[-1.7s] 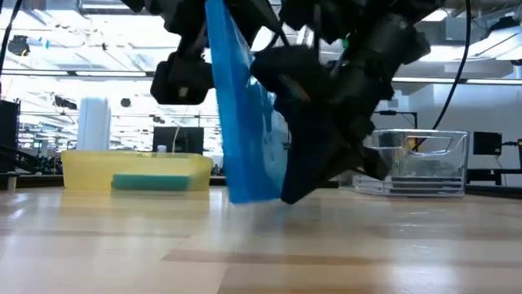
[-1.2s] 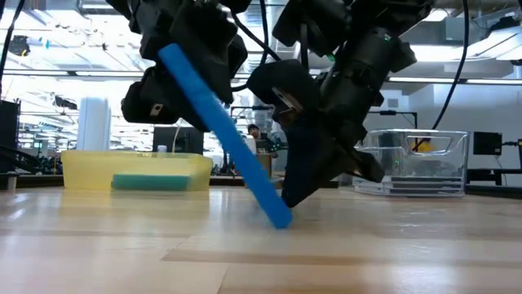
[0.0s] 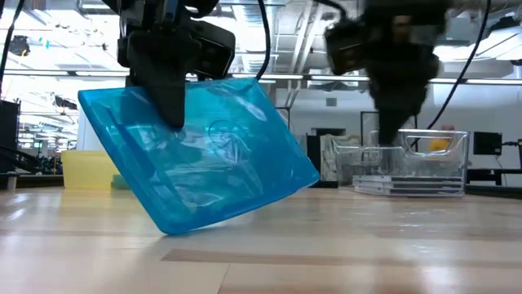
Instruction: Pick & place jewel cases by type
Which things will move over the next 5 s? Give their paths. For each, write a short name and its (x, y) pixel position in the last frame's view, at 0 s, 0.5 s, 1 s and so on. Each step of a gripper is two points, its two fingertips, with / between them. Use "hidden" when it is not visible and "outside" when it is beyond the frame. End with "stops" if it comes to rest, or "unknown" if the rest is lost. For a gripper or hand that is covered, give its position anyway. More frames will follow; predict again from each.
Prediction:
translucent blue disc case: (198, 149) (200, 113) (201, 77) hidden hidden hidden (235, 19) (191, 63) (156, 100) (165, 125) (173, 140)
robot's left gripper: (157, 139)/(157, 137) (170, 132)/(169, 131) (179, 74)/(179, 73) (205, 5)/(205, 4) outside outside outside (189, 62)/(190, 61) (154, 91)/(155, 90) (159, 116)/(160, 115) (168, 130)/(169, 129)
robot's right gripper: (378, 146)/(378, 146) (458, 156)/(458, 156) (484, 170)/(484, 170) (447, 165)/(447, 165) (388, 153)/(388, 153) (371, 152)/(371, 152) (352, 147)/(352, 147) (346, 144)/(346, 144) stops

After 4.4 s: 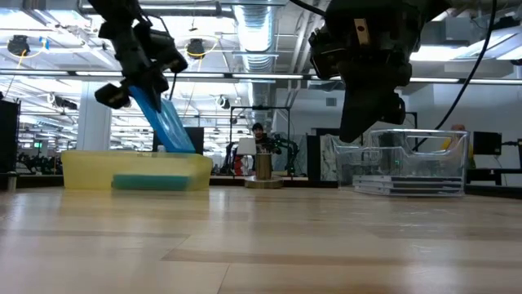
translucent blue disc case: (163, 122) (171, 137) (176, 140) (180, 140) (177, 147) (170, 159) (162, 171) stops
robot's left gripper: (157, 112)/(158, 111) (168, 130)/(169, 129) (166, 131)/(167, 131) (177, 131)/(179, 130) (179, 132)/(183, 130) (164, 137)/(184, 129) (140, 141)/(163, 137) (140, 141)/(158, 139) (164, 119)/(177, 118) (175, 80)/(184, 67) (167, 83)/(170, 65)
robot's right gripper: (344, 142)/(344, 142) (344, 142)/(344, 142) (340, 142)/(340, 142) (333, 143)/(333, 143) (333, 143)/(333, 143) (333, 143)/(333, 143) (333, 143)/(333, 143) (333, 143)/(333, 143) (298, 118)/(298, 118) outside outside

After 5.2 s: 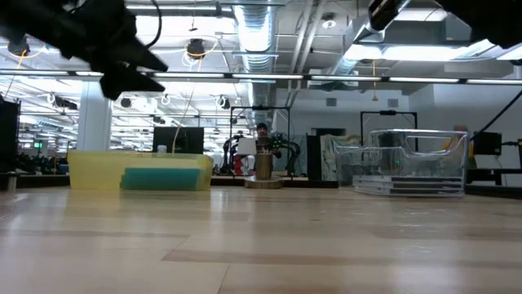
robot's left gripper: (166, 86)/(167, 68) (153, 109)/(152, 89) (149, 114)/(151, 90) (146, 118)/(150, 93) (143, 119)/(147, 91) (142, 119)/(145, 90) (140, 119)/(147, 88) (141, 94)/(129, 61) (114, 82)/(80, 46) (114, 54)/(80, 23) (124, 59)/(97, 34)
robot's right gripper: outside outside outside outside (453, 0)/(453, 0) (432, 38)/(432, 38) (418, 67)/(418, 67) stops

